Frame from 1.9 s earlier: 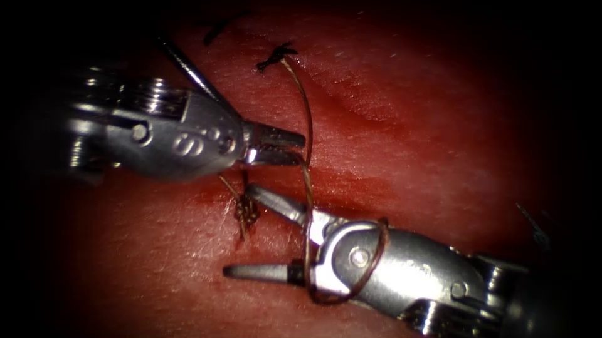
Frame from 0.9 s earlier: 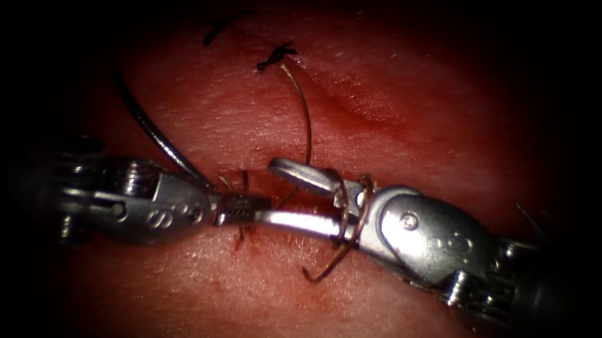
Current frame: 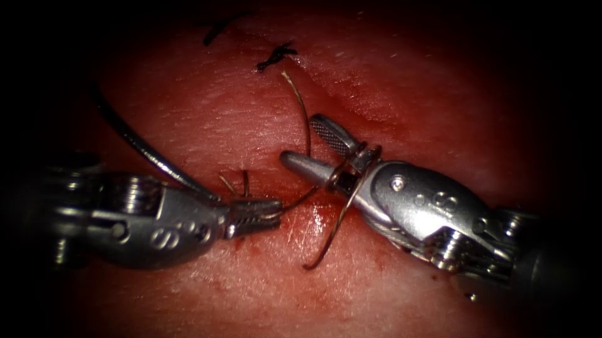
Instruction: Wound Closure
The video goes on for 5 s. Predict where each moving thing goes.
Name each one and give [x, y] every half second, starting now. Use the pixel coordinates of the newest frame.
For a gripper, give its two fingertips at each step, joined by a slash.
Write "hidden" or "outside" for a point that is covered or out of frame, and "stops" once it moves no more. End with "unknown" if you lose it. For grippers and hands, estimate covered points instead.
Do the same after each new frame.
curved metal suture needle: [150, 156] [171, 124] [156, 121] hidden hidden hidden hidden hidden hidden hidden hidden
brown suture thread: [322, 184] [323, 169] [322, 171] [307, 159] [304, 160] [304, 167] [304, 174] [305, 182] [303, 184] [306, 189] [306, 192]
left gripper: [281, 206]/[279, 223] [286, 166]/[285, 183] [267, 159]/[266, 176] [239, 78]/[238, 92] outside outside outside outside outside outside outside
right gripper: [281, 157]/[312, 118] [271, 121]/[302, 91] [280, 108]/[296, 93] [276, 108]/[290, 95] [285, 187]/[298, 174] [293, 254]/[306, 240] [293, 274]/[306, 261] [293, 295]/[307, 282] [291, 305]/[304, 293] [321, 300]/[328, 295] [307, 257]/[313, 250]

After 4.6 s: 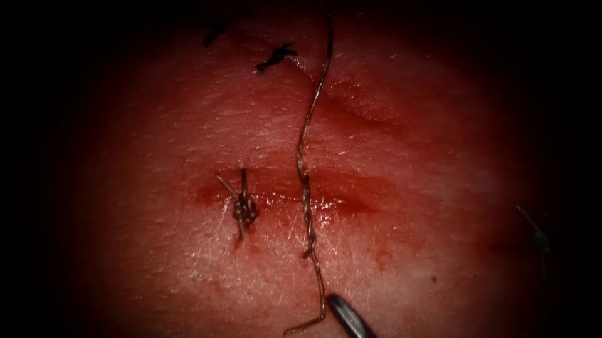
curved metal suture needle: hidden hidden [105, 143] [135, 125] [164, 113] [156, 151] [150, 201] [164, 209] [141, 228] [151, 238] [173, 199]
brown suture thread: [307, 190] [306, 192] [306, 195] [313, 192] [317, 200] [305, 244] [300, 257] [297, 255] [293, 256] [294, 257] [298, 254]
left gripper: outside outside [212, 147]/[215, 166] [239, 146]/[241, 164] [267, 153]/[266, 170] [265, 201]/[264, 216] [268, 257]/[267, 273] [277, 267]/[276, 280] [255, 279]/[253, 295] [263, 282]/[260, 298] [288, 240]/[287, 254]
right gripper: [328, 299]/[334, 295] [301, 246]/[308, 239] [274, 194]/[282, 184] [260, 172]/[264, 155] [252, 186]/[251, 166] [255, 299]/[262, 289] [248, 323]/[304, 337] [253, 334]/[291, 337] [275, 323]/[286, 327] [279, 278]/[286, 291] [267, 306]/[284, 321]

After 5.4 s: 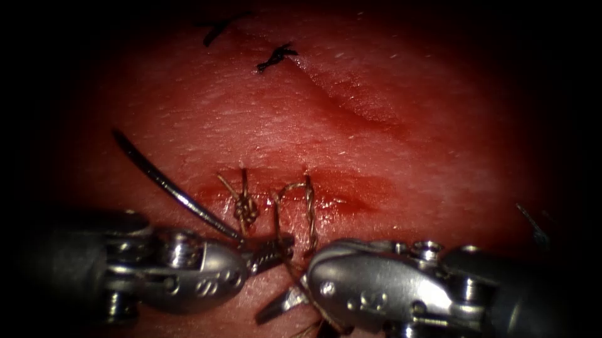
curved metal suture needle: [179, 197] [176, 203] [159, 227] [125, 274] [98, 312] hidden hidden hidden hidden hidden [155, 125]
brown suture thread: [301, 255] [300, 255] [301, 250] [305, 242] [308, 234] [303, 228] [299, 223] [300, 220] [301, 223] [301, 225] [331, 208]
left gripper: [293, 239]/[292, 254] [289, 247]/[288, 261] [284, 252]/[284, 265] outside outside outside outside outside outside outside [303, 151]/[303, 182]
right gripper: [258, 318]/[311, 337] [272, 328]/[304, 337] [286, 305]/[296, 313] [293, 240]/[301, 252] [296, 180]/[303, 195] [285, 146]/[291, 160] [276, 136]/[280, 150] [286, 129]/[290, 134] [329, 133]/[333, 97] [372, 136]/[376, 60] [332, 200]/[344, 140]

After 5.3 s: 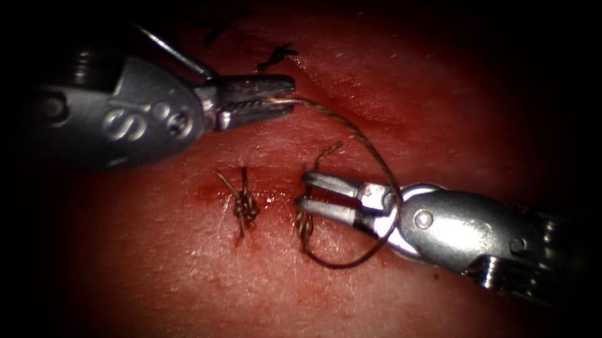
curved metal suture needle: [179, 58] [201, 95] [190, 136] [184, 167] [195, 149] [192, 102] [188, 56] hidden hidden hidden hidden
brown suture thread: [342, 195] [333, 220] [329, 214] [325, 207] [324, 198] [318, 194] [312, 190] [292, 169] [305, 171] [289, 144] [302, 139]
left gripper: [293, 84]/[293, 109] [307, 133]/[305, 150] [308, 179]/[307, 195] [310, 213]/[310, 228] [313, 192]/[313, 210] [293, 140]/[291, 156] [273, 89]/[270, 102] outside outside outside outside
right gripper: [296, 202]/[304, 177] [288, 217]/[292, 201] [296, 199]/[323, 180] [302, 175]/[347, 158] [299, 141]/[340, 141] [308, 144]/[335, 143] [316, 147]/[329, 146] [292, 187]/[301, 179] [320, 225]/[330, 219] [308, 297]/[319, 291] [339, 226]/[372, 188]

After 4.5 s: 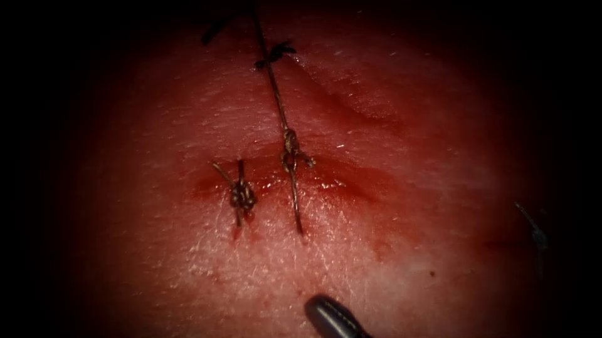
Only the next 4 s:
brown suture thread: [288, 143] [303, 138] [302, 134] [292, 132] [337, 119] [402, 104] [442, 108] [450, 120] hidden
left gripper: outside outside outside [221, 6]/[225, 25] [235, 16]/[238, 40] [318, 34]/[322, 57] [382, 41]/[399, 88] [366, 70]/[400, 172] [318, 117]/[353, 266]
right gripper: [308, 301]/[318, 296] [341, 221]/[376, 181] [315, 160]/[360, 107] [244, 139]/[286, 91] [223, 135]/[237, 115] [377, 168]/[401, 130] [482, 208]/[516, 154] [470, 219]/[505, 163] [432, 199]/[471, 143]

